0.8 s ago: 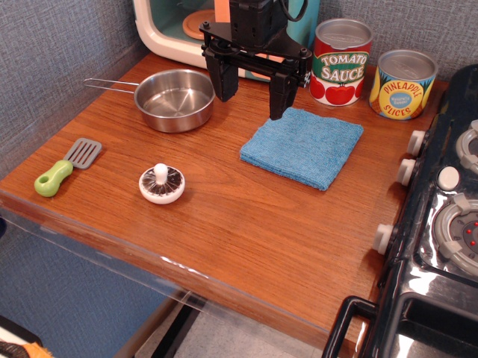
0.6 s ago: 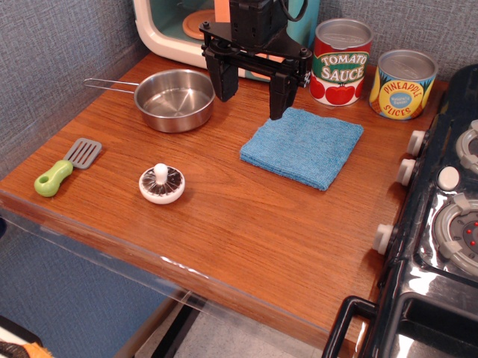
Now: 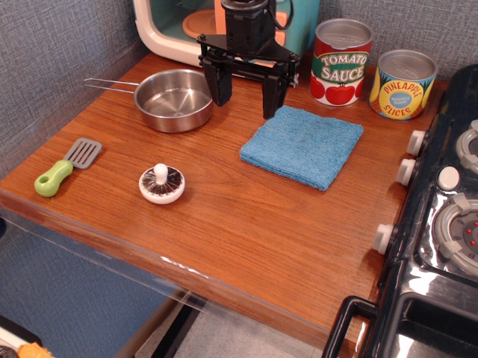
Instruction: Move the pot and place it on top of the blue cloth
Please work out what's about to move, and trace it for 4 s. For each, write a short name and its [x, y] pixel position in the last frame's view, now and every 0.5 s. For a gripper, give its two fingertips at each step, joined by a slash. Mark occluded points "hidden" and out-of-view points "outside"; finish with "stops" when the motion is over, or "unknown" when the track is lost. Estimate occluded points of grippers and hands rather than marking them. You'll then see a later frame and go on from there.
steel pot with wire handle: [173, 101] [173, 100] [178, 100] [202, 100] [239, 103] [276, 105] [294, 111] [290, 125] [291, 134]
black robot gripper: [221, 104]/[269, 118] [203, 94]/[245, 103] [208, 103]/[236, 112] [233, 111]/[254, 120] [272, 118]/[288, 126] [310, 125]/[323, 133] [327, 135]/[337, 142] [315, 147]/[338, 159] [293, 126]/[338, 144]

